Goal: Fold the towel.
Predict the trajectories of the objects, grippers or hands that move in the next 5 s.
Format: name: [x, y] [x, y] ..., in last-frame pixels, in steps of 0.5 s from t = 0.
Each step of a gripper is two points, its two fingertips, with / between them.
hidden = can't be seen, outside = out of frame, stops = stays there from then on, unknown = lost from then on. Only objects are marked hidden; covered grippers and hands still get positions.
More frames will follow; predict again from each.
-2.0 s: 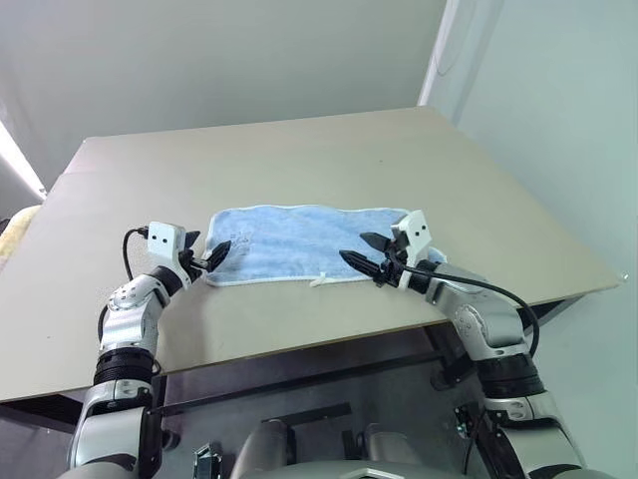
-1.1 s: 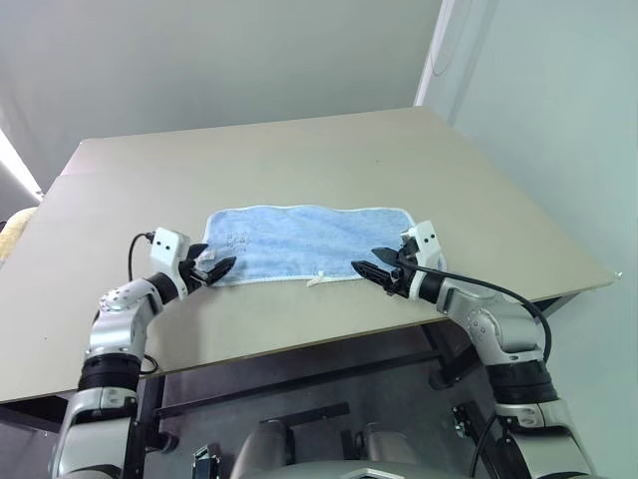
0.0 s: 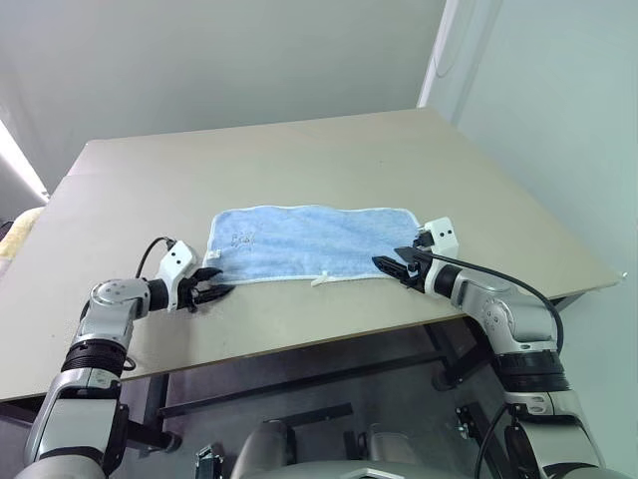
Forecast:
light blue towel: [320, 244] [319, 244] [317, 246] [314, 249] [313, 247] [311, 246] [310, 249] [311, 239] [317, 215] [327, 181] [323, 172]
left gripper: [222, 270]/[235, 285] [223, 275]/[229, 278] [220, 287]/[226, 290] [208, 288]/[213, 291] [207, 287]/[213, 290] [206, 284]/[212, 287] [204, 284]/[210, 287] [206, 262]/[212, 264] [214, 207]/[219, 210] [222, 153]/[226, 155] [205, 153]/[209, 155]
right gripper: [394, 249]/[372, 257] [412, 249]/[389, 257] [437, 264]/[414, 276] [432, 262]/[409, 274] [427, 258]/[417, 262] [425, 256]/[418, 259] [424, 266]/[412, 270] [419, 251]/[412, 253] [428, 192]/[422, 194] [439, 136]/[434, 138] [446, 157]/[441, 159]

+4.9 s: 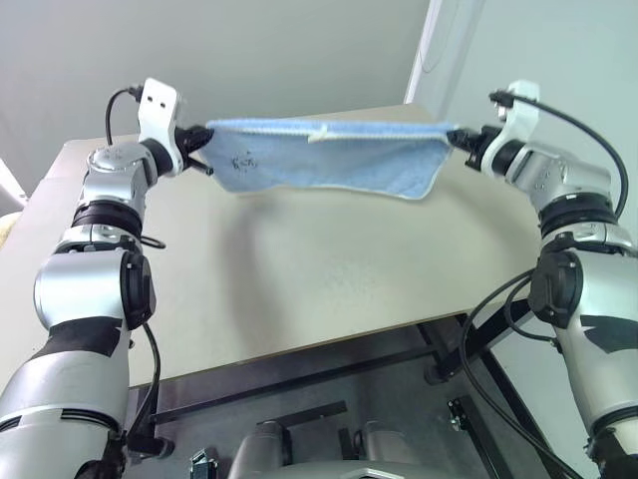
light blue towel: [327, 157] [307, 235] [306, 283] [308, 266] [307, 260] stops
left gripper: [210, 129]/[214, 131] [183, 249]/[188, 251] [164, 312]/[170, 316] [186, 267]/[192, 270] [203, 253]/[209, 256] [198, 239]/[212, 243] [199, 234]/[216, 240] [215, 244]/[231, 254] [232, 254]/[245, 269] stops
right gripper: [451, 133]/[446, 135] [430, 253]/[425, 255] [450, 314]/[444, 317] [450, 265]/[445, 267] [439, 247]/[434, 249] [429, 229]/[419, 226] [428, 229]/[416, 220] [423, 246]/[412, 227] [419, 263]/[408, 234] [406, 266]/[397, 233] [400, 279]/[393, 243]

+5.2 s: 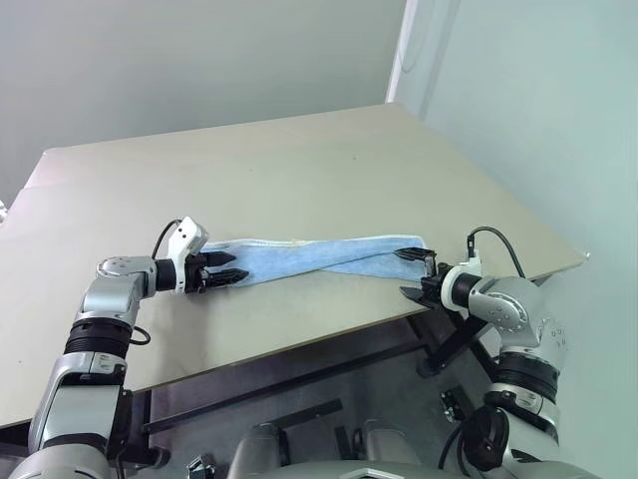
light blue towel: [306, 259] [305, 259] [307, 258] [337, 253] [364, 249] [363, 250] [340, 254] stops
left gripper: [237, 256]/[249, 272] [238, 257]/[251, 273] [237, 256]/[251, 271] [227, 247]/[244, 259] [226, 240]/[243, 250] [228, 241]/[244, 251] [229, 245]/[246, 256] [236, 246]/[252, 256] [260, 254]/[272, 257] [275, 261]/[282, 259] [269, 261]/[276, 257]
right gripper: [400, 287]/[394, 251] [415, 277]/[411, 244] [411, 261]/[406, 252] [450, 244]/[445, 240] [473, 228]/[468, 225] [432, 210]/[426, 208] [360, 243]/[351, 246] [364, 233]/[343, 243] [383, 203]/[357, 217] [391, 218]/[364, 235] [393, 221]/[366, 237]

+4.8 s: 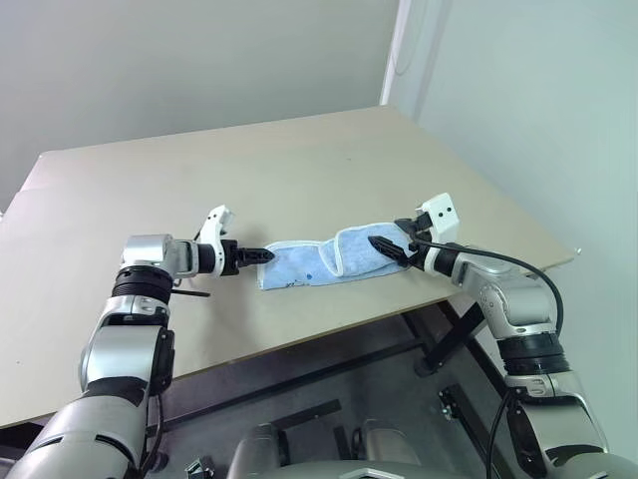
light blue towel: [340, 256] [341, 256] [346, 259] [336, 257] [304, 255] [306, 254] [322, 256] [325, 253] [324, 253] [319, 253] [316, 256]
left gripper: [268, 259]/[275, 255] [271, 262]/[278, 260] [286, 271]/[291, 270] [271, 266]/[276, 266] [238, 253]/[242, 253] [270, 241]/[275, 241] [325, 250]/[330, 250] [352, 238]/[358, 237] [357, 202]/[367, 201] [278, 214]/[297, 232] [283, 226]/[305, 247]
right gripper: [394, 221]/[367, 237] [393, 222]/[366, 237] [396, 223]/[368, 238] [386, 218]/[359, 235] [380, 221]/[355, 238] [379, 226]/[355, 244] [390, 233]/[363, 249] [394, 234]/[367, 249] [397, 227]/[369, 241] [349, 207]/[325, 225] [331, 229]/[310, 249]

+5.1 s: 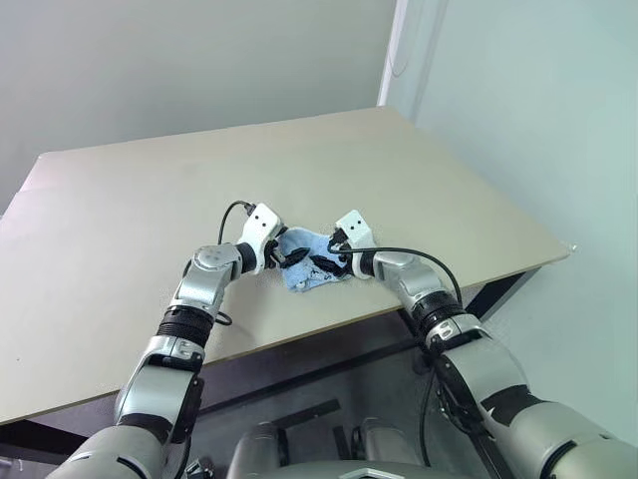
light blue towel: [315, 257] [315, 257] [313, 257] [313, 258] [314, 247] [340, 240] [383, 232] [426, 225] [425, 226] stops
left gripper: [288, 229]/[310, 249] [279, 218]/[301, 238] [252, 228]/[269, 256] [260, 243]/[273, 277] [262, 242]/[276, 275] [264, 239]/[278, 271] [267, 236]/[282, 268] [270, 234]/[286, 264] [266, 233]/[281, 264] [266, 233]/[282, 264] [270, 232]/[287, 262]
right gripper: [329, 236]/[309, 256] [349, 203]/[325, 219] [334, 236]/[321, 274] [310, 260]/[303, 298] [308, 250]/[310, 268] [332, 245]/[335, 255] [369, 238]/[371, 247] [406, 231]/[408, 238] [415, 211]/[407, 226] [430, 193]/[406, 208] [427, 205]/[408, 219]

